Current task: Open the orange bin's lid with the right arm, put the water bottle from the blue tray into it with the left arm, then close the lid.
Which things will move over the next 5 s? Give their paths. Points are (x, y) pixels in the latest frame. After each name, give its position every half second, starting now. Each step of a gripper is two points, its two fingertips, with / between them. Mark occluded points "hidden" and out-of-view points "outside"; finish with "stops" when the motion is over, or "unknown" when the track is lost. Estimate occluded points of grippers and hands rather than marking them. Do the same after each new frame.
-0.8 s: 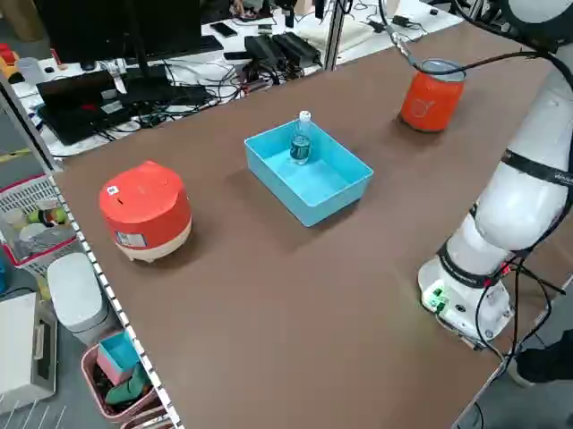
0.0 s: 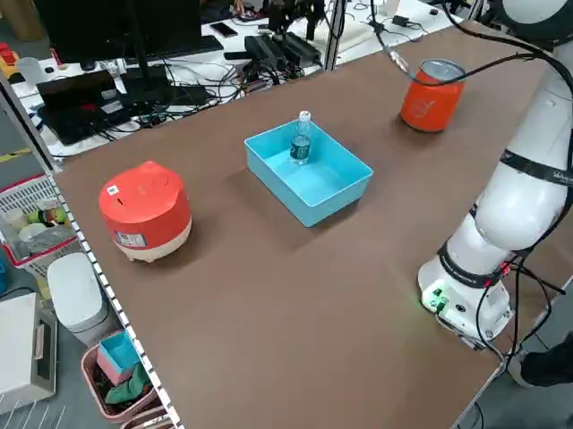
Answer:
clear water bottle: (301, 139) (301, 139) (300, 137) (299, 135) (298, 132) (299, 100) (340, 71) (389, 48) (425, 49) hidden hidden
orange bin's round metal lid: (443, 69) (443, 69) (443, 69) (443, 69) (443, 69) (443, 69) (449, 63) (455, 58) stops
left gripper: (279, 43)/(310, 38) (285, 99)/(308, 88) (289, 112)/(307, 102) (293, 114)/(306, 106) (296, 116)/(305, 111) (296, 79)/(307, 74) (337, 48)/(346, 45) (386, 25)/(393, 23) (424, 28)/(431, 25) (439, 32)/(453, 28) (438, 37)/(463, 31)
right gripper: outside outside outside outside (440, 60)/(443, 61) (432, 65)/(436, 66) (442, 50)/(446, 51) (454, 34)/(457, 35) outside outside outside

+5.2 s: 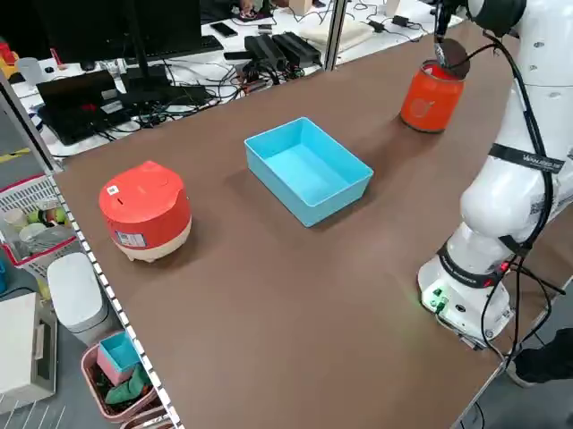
orange bin's round metal lid: (455, 58) (454, 58) (452, 59) (449, 62) (446, 66) stops
left gripper: (438, 39)/(466, 32) (383, 27)/(412, 20) (336, 18)/(366, 11) (323, 20)/(352, 14) (310, 23)/(339, 17) (299, 25)/(327, 18) (297, 23)/(325, 16) stops
right gripper: outside outside (462, 34)/(466, 34) (455, 45)/(458, 46) (447, 56)/(451, 57) (442, 64)/(446, 65) (445, 59)/(449, 60) (448, 54)/(452, 55) outside outside outside

